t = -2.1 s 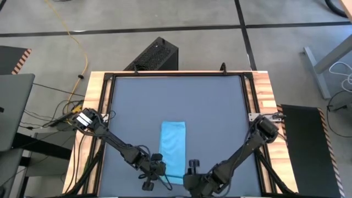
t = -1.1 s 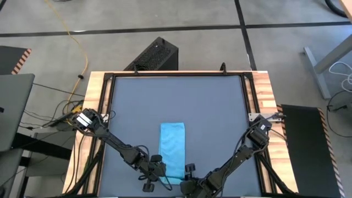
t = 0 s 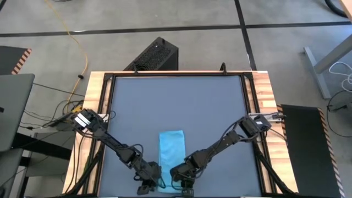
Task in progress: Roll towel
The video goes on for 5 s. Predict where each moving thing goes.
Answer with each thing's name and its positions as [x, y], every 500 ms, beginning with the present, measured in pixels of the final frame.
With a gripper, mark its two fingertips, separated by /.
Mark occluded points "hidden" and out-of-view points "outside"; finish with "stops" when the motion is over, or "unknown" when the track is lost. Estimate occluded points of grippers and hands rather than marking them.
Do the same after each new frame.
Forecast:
light blue towel: [172, 161] [171, 158] [170, 155] [170, 153] [170, 154] [169, 155] [168, 156] [168, 156] [168, 156] [168, 158] [167, 160]
robot's left gripper: [153, 189]/[152, 193] [162, 181]/[160, 186] [162, 182]/[159, 186] [161, 177]/[159, 182] [157, 177]/[157, 178] [156, 182]/[156, 182] [157, 182]/[157, 182] [160, 182]/[160, 182] [161, 182]/[161, 182] [161, 184]/[161, 184] [159, 190]/[159, 190]
robot's right gripper: [184, 189]/[184, 189] [180, 187]/[180, 187] [177, 183]/[177, 183] [175, 181]/[175, 181] [177, 186]/[178, 184] [178, 182]/[178, 181] [182, 185]/[182, 183] [179, 189]/[179, 184] [177, 190]/[176, 182] [178, 189]/[178, 185] [178, 190]/[178, 189]

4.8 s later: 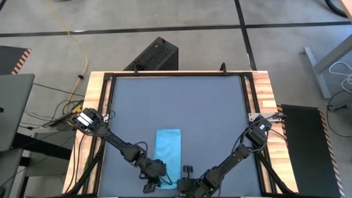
robot's left gripper: [160, 187]/[160, 187] [158, 190]/[158, 190] [155, 191]/[155, 191] [153, 187]/[153, 187] [151, 186]/[152, 189] [145, 181]/[145, 185] [156, 183]/[155, 188] [153, 184]/[151, 188] [150, 182]/[149, 184] stops
robot's right gripper: [178, 187]/[178, 186] [178, 194]/[178, 193] [178, 196]/[179, 196] [178, 195]/[179, 195] [179, 195]/[179, 195] [180, 195]/[180, 195] [175, 187]/[175, 187] [171, 182]/[171, 182] [170, 182]/[172, 181] [172, 183]/[175, 181] [176, 189]/[178, 183]

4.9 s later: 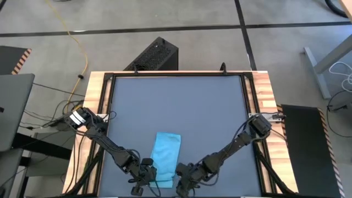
light blue towel: [164, 160] [164, 160] [166, 159] [165, 159] [165, 159] [167, 156] [168, 150] stops
robot's left gripper: [149, 184]/[149, 184] [151, 183]/[151, 183] [153, 180]/[153, 180] [149, 181]/[149, 181] [151, 181]/[151, 181] [157, 179]/[157, 179] [161, 177]/[161, 177] [162, 174]/[162, 174] stops
robot's right gripper: [177, 189]/[179, 184] [176, 185]/[174, 179] [177, 187]/[174, 182] [174, 181]/[173, 176] [172, 154]/[172, 152] [176, 137]/[176, 136] [177, 121]/[177, 121] [177, 139]/[177, 138] [186, 176]/[183, 170] [182, 176]/[179, 169] [181, 175]/[178, 168]

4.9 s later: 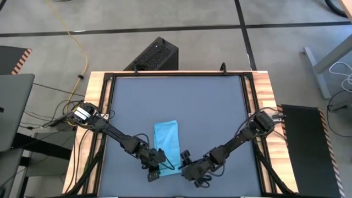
light blue towel: [168, 148] [168, 148] [168, 148] [169, 150] [169, 151] [170, 151] [170, 152] [171, 153] [169, 154] [167, 154] [166, 156]
robot's left gripper: [161, 173]/[161, 173] [161, 173]/[161, 173] [162, 172]/[162, 172] [159, 172]/[160, 176] [158, 175]/[158, 180] [157, 178]/[156, 182] [155, 180]/[155, 184] [161, 171]/[160, 176] [165, 170]/[164, 175] [162, 173]/[162, 178] [159, 179]/[159, 180]
robot's right gripper: [182, 176]/[179, 169] [180, 174]/[178, 167] [180, 173]/[179, 170] [181, 176]/[181, 175] [181, 175]/[181, 174] [182, 174]/[183, 173] [187, 175]/[187, 174] [185, 168]/[185, 168] [184, 165]/[184, 165] stops

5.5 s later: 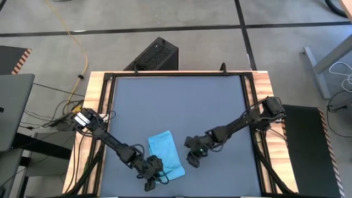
robot's left gripper: [158, 180]/[158, 180] [158, 181]/[158, 181] [158, 181]/[158, 181] [158, 181]/[158, 181] [157, 182]/[157, 184] [154, 183]/[154, 186] [163, 172]/[163, 176] [163, 172]/[163, 175] [162, 174]/[162, 177] [160, 175]/[160, 178] [159, 174]/[159, 175]
robot's right gripper: [187, 161]/[187, 157] [187, 179]/[185, 174] [184, 180]/[180, 173] [182, 175]/[179, 169] [182, 177]/[181, 173] [183, 178]/[183, 177] [180, 172]/[180, 171] [180, 172]/[180, 172] [182, 170]/[183, 169] [183, 167]/[183, 167] [182, 166]/[182, 166]

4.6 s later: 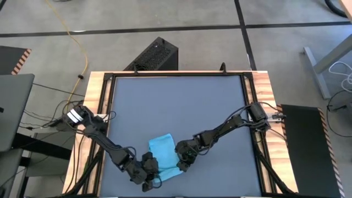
robot's left gripper: [160, 174]/[160, 177] [159, 175]/[159, 175] [161, 177]/[161, 179] [163, 176]/[163, 185] [162, 175]/[161, 182] [160, 178]/[160, 179] [159, 182]/[159, 182] stops
robot's right gripper: [182, 167]/[183, 167] [182, 166]/[182, 165] [182, 165]/[182, 165] [182, 165]/[182, 165] [182, 166]/[182, 165] [181, 166]/[182, 165] [180, 167]/[181, 166] [180, 166]/[181, 164] [182, 158]/[183, 156] [187, 179]/[185, 175] [183, 182]/[177, 177]

